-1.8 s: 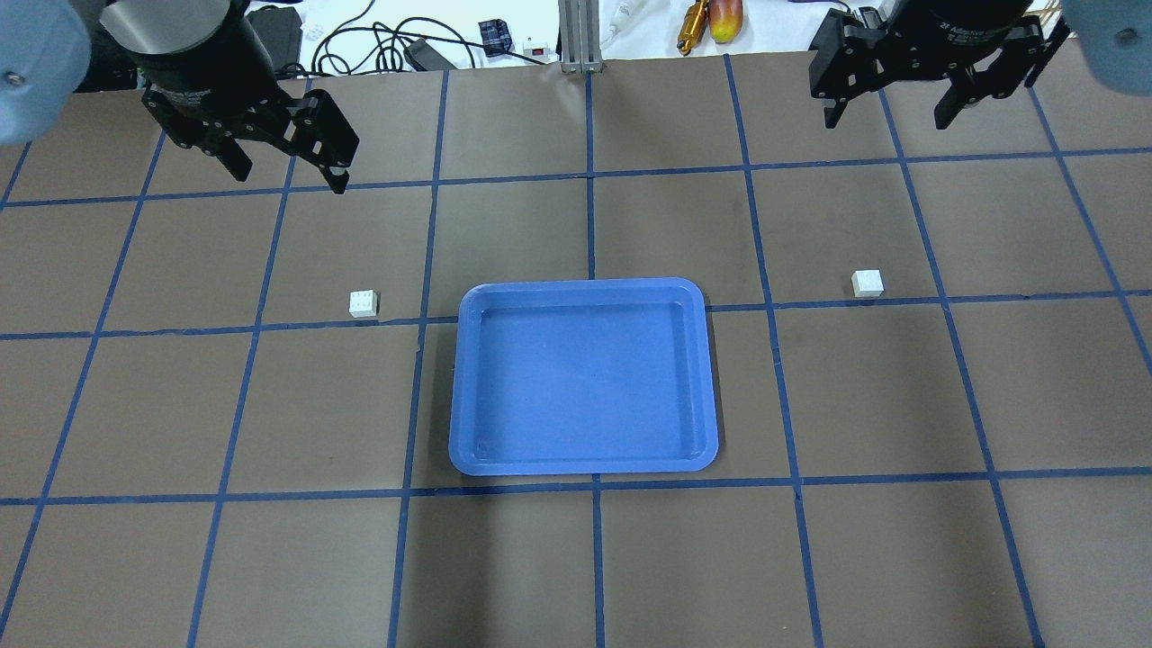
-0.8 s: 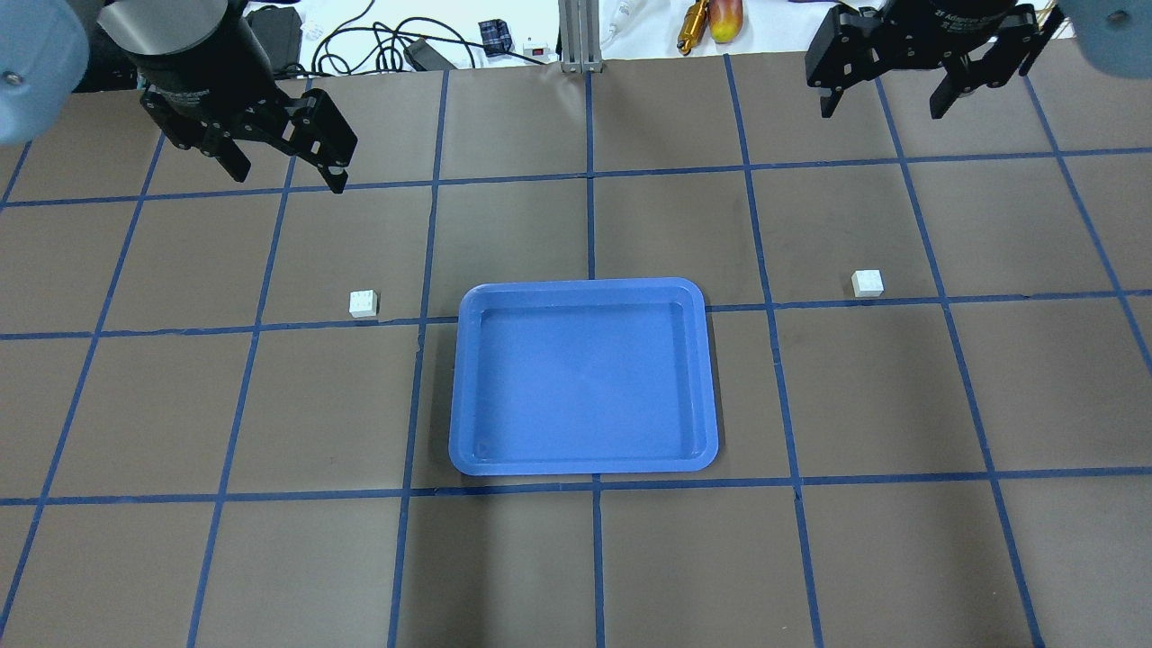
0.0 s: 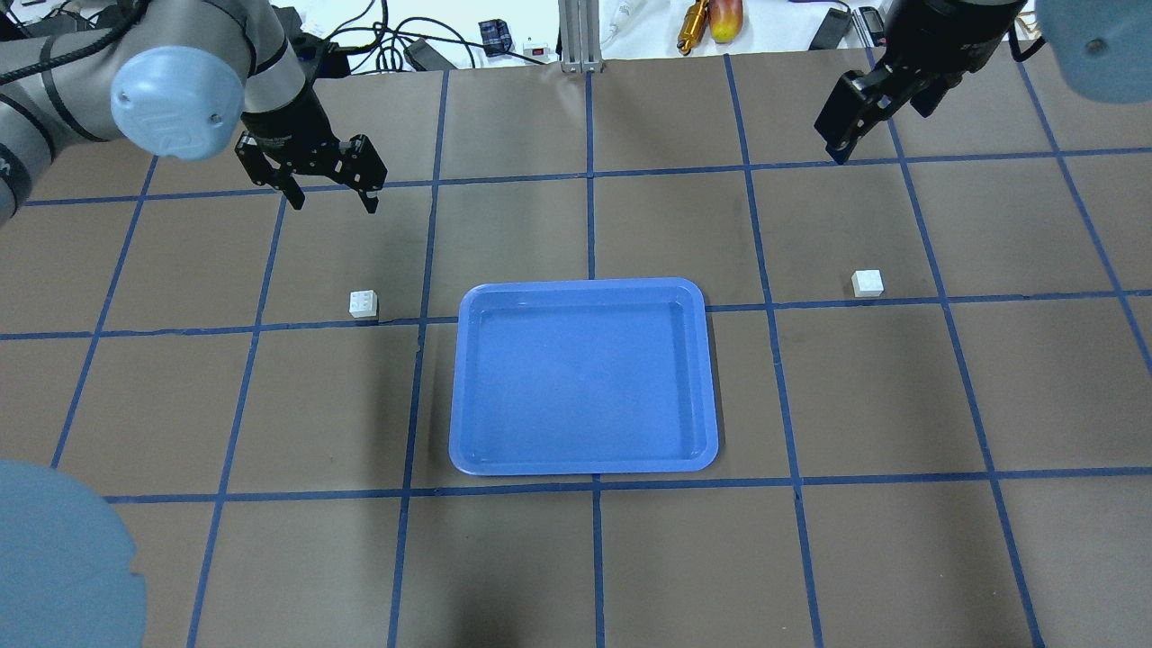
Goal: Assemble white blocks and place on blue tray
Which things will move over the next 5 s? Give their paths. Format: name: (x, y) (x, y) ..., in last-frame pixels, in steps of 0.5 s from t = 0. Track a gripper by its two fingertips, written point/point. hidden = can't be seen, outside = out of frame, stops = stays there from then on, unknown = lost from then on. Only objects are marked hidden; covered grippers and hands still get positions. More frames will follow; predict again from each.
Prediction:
small white block: (364, 304) (364, 304) (364, 304) (364, 304) (364, 304) (363, 302) (380, 286) (437, 284) (518, 305) (574, 358) (574, 370)
small white block: (868, 283) (868, 283) (868, 283) (868, 283) (868, 283) (868, 283) (868, 283) (870, 281) (872, 274) (862, 250) (821, 253)
robot's left gripper: (305, 207)/(372, 210) (307, 245)/(370, 246) (318, 281)/(378, 282) (327, 296)/(386, 296) (333, 302)/(388, 301) (353, 306)/(379, 305) (365, 290)/(387, 289) (427, 276)/(449, 272) (514, 314)/(539, 311) (564, 363)/(589, 360) (567, 374)/(592, 371)
robot's right gripper: (835, 158)/(913, 116) (838, 228)/(890, 176) (876, 273)/(896, 215) (903, 278)/(901, 219) (902, 290)/(892, 232) (889, 313)/(877, 256) (879, 321)/(868, 267) (874, 313)/(867, 275) (878, 285)/(874, 263) (863, 265)/(860, 241) (822, 267)/(819, 243)

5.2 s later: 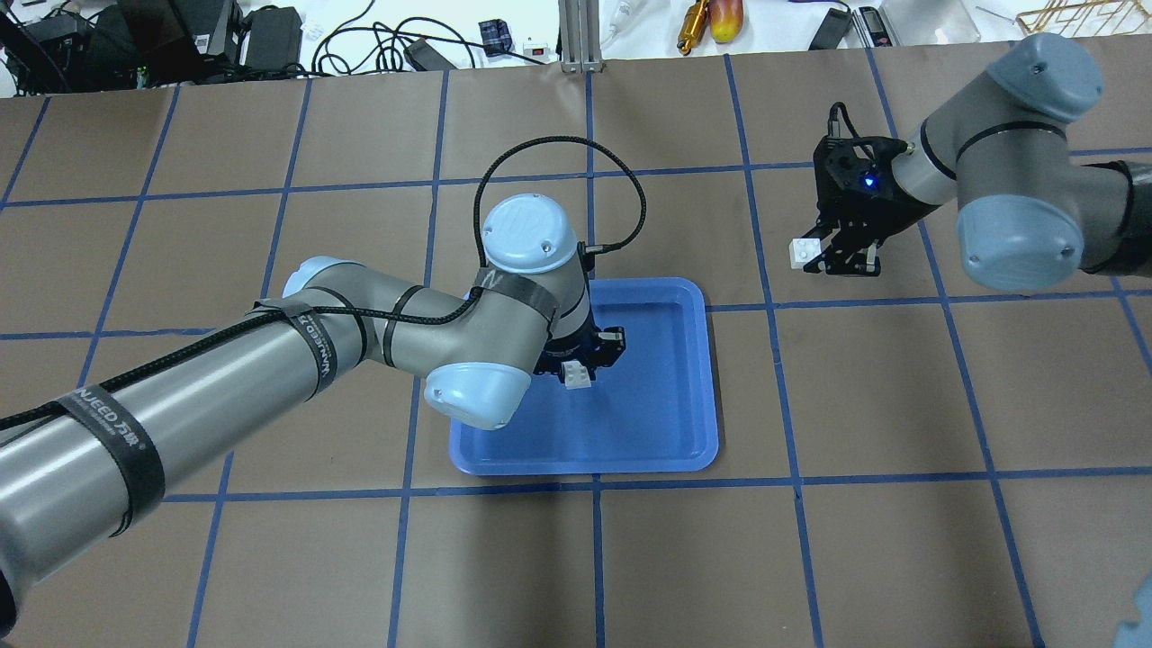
small white block: (805, 254) (752, 264) (711, 280) (665, 307) (620, 334) (606, 345) (600, 350) (596, 356) (597, 358) stops
robot's left gripper: (566, 378)/(591, 375) (552, 380)/(579, 378) (522, 366)/(576, 363) (485, 344)/(546, 337) (482, 360)/(528, 354) (527, 369)/(527, 369) (537, 377)/(538, 377) (546, 377)/(546, 377) stops
robot's right gripper: (807, 269)/(804, 245) (751, 279)/(749, 255) (714, 295)/(713, 270) (669, 314)/(669, 290) (622, 347)/(623, 324) (609, 360)/(609, 337) (604, 364)/(604, 341) (598, 370)/(598, 347) (601, 372)/(601, 349) (597, 378)/(596, 355) (596, 380)/(596, 357)

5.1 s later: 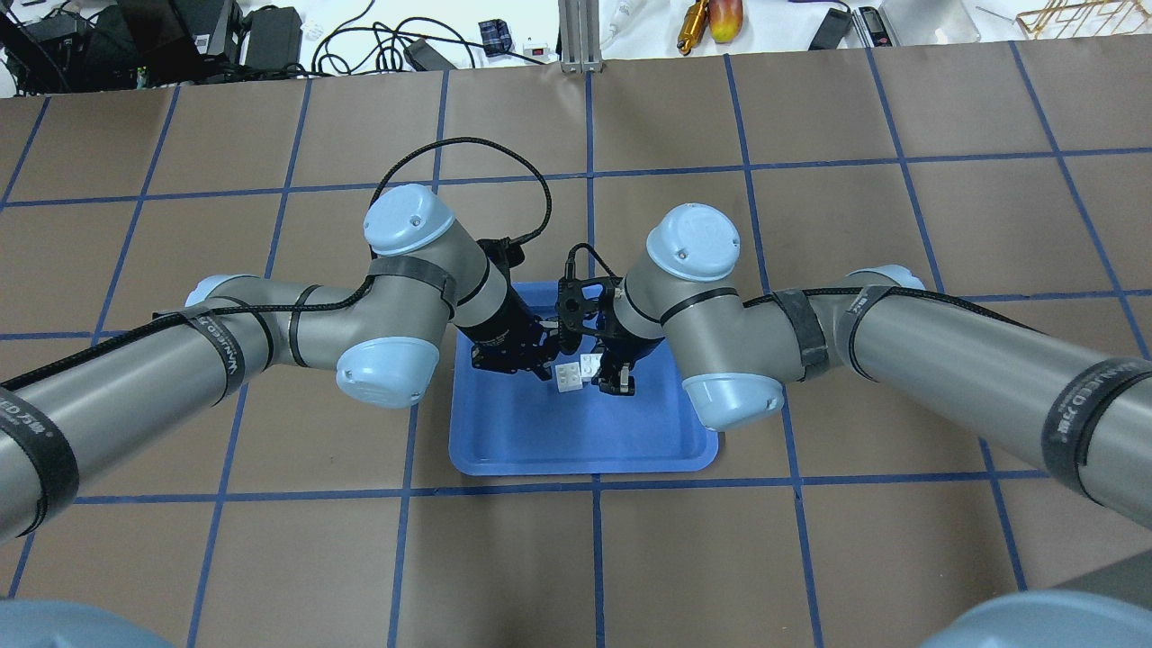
robot's left gripper: (548, 376)/(548, 375) (548, 375)/(548, 375) (548, 375)/(548, 375) (548, 374)/(549, 374) (548, 377)/(549, 377) (554, 379)/(554, 379) (556, 372)/(556, 372) (535, 316)/(536, 316) (444, 246)/(445, 246) (327, 192)/(336, 192) (241, 171)/(324, 174)
robot's right gripper: (596, 380)/(595, 357) (594, 386)/(593, 363) (597, 393)/(596, 362) (600, 393)/(600, 333) (626, 342)/(630, 282) (689, 261)/(699, 203) (726, 212)/(755, 153) (748, 172)/(812, 124) (791, 146)/(868, 101) (811, 126)/(894, 85) (828, 116)/(921, 87)

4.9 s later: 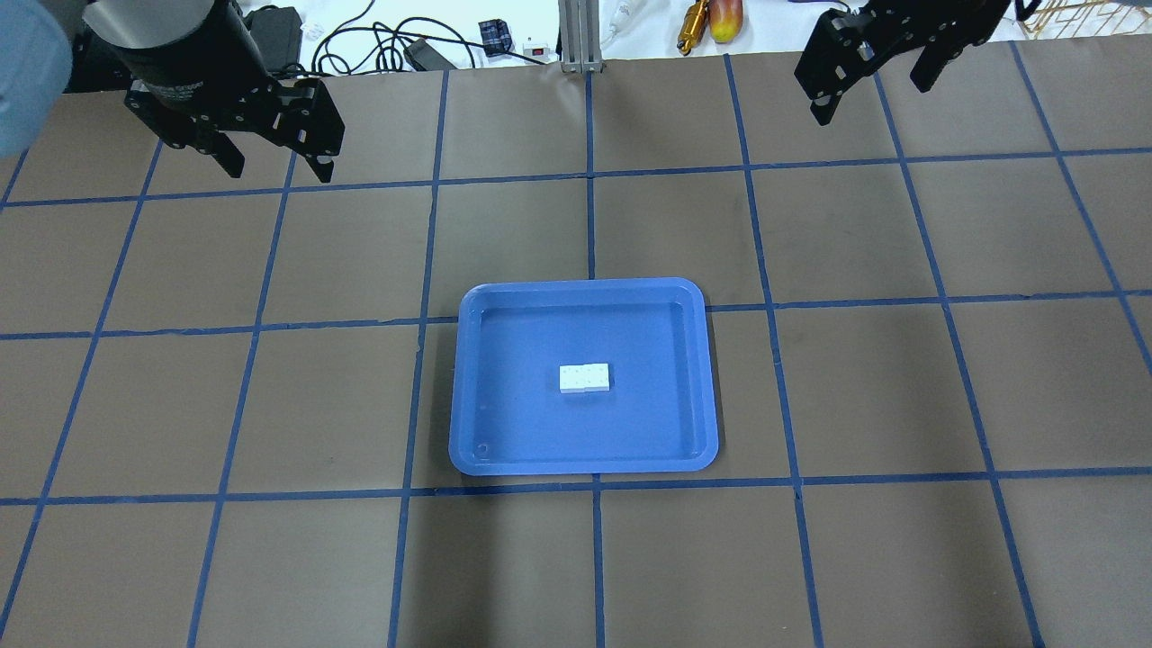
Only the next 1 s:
robot's left gripper: (249, 173)/(324, 176) (222, 173)/(320, 177) (217, 177)/(313, 178)
robot's right gripper: (822, 117)/(915, 88) (842, 110)/(941, 86) (844, 105)/(945, 85)

